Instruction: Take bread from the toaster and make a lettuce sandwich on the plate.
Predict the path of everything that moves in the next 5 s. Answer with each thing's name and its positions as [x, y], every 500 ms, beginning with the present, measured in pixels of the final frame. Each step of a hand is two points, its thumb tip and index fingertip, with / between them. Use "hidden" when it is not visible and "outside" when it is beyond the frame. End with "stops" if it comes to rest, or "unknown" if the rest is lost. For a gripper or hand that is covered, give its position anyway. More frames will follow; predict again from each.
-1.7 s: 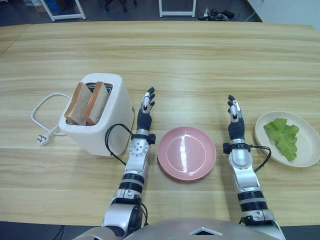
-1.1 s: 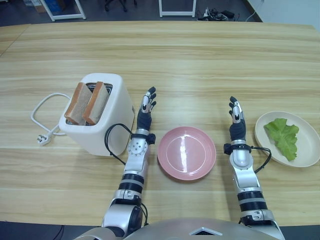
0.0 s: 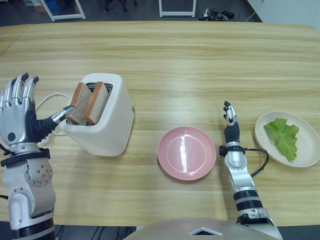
slice of bread: [82, 108] [84, 108] [86, 107] [86, 105] [86, 103] [65, 86] [102, 90] [171, 134] [188, 154] stops
left robot hand: [75, 107]/[37, 77] [77, 112]/[39, 85] [79, 113]/[44, 91] [79, 109]/[55, 94] [80, 105]/[66, 97] [52, 85]/[43, 79] [76, 75]/[77, 69] [158, 114]/[158, 110] [188, 143]/[180, 125] [173, 137]/[169, 112] [149, 121]/[156, 101]
right robot hand: [229, 110]/[226, 101] [229, 111]/[226, 102] [228, 112]/[226, 103] [227, 114]/[225, 106] [225, 115]/[224, 108] [225, 116]/[223, 109] [224, 116]/[223, 108] [225, 115]/[223, 108] [226, 115]/[224, 108] [242, 114]/[250, 100] [269, 113]/[293, 86]

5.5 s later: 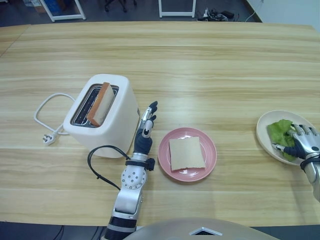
slice of bread: [103, 108] [103, 108] [103, 108] [103, 108] [103, 108] [103, 108] [100, 105] [109, 78] [148, 85] [190, 131] [186, 136]
green lettuce leaf: [285, 138] [259, 121] [205, 133] [183, 150] stops
left robot hand: [150, 121]/[157, 101] [151, 121]/[157, 103] [152, 121]/[157, 105] [152, 122]/[156, 108] [148, 128]/[128, 69] [118, 118]/[89, 69] [98, 109]/[81, 95] [99, 94]/[82, 76] [133, 99]/[119, 78] [178, 126]/[174, 116] [177, 128]/[172, 119]
right robot hand: [273, 145]/[288, 131] [259, 123]/[261, 116] [206, 135]/[206, 127] [177, 163]/[178, 139] [212, 136]/[213, 107] [243, 112]/[242, 89] [244, 112]/[243, 92] [241, 114]/[241, 96] [240, 115]/[240, 99] [241, 116]/[241, 102] [239, 117]/[238, 105]

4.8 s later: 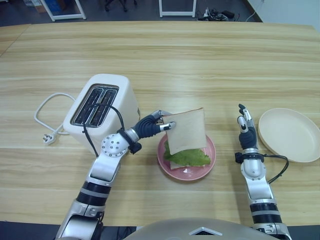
slice of bread: [186, 152] [186, 152] [186, 151] [183, 149] [181, 149] [185, 147] [191, 146] [194, 145] [193, 143] [191, 124] [188, 104]
slice of bread: [186, 130] [187, 145] [189, 143] [186, 141] [183, 142] [188, 141] [194, 140] [198, 138] [197, 138] [194, 119] [192, 100]
green lettuce leaf: [184, 152] [184, 152] [183, 151] [181, 149] [178, 149] [183, 147] [189, 146] [193, 144] [192, 143] [189, 123] [186, 103]
pink plate: [186, 154] [186, 154] [185, 151] [182, 149] [180, 149] [185, 148] [191, 147] [194, 146] [193, 144] [190, 125] [188, 106]
left robot hand: [175, 124]/[171, 114] [179, 135]/[174, 125] [180, 134]/[175, 125] [178, 133]/[173, 124] [177, 129]/[173, 123] [173, 126]/[168, 117] [168, 123]/[162, 111] [166, 130]/[161, 117] [167, 155]/[166, 145] [177, 150]/[177, 141] [186, 130]/[181, 118]
right robot hand: [240, 117]/[239, 104] [237, 118]/[237, 105] [189, 169]/[189, 125] [179, 187]/[174, 152] [176, 186]/[172, 152] [182, 179]/[180, 142] [190, 171]/[192, 129] [200, 167]/[203, 130] [212, 168]/[214, 150] [209, 150]/[210, 141] [205, 122]/[208, 111]

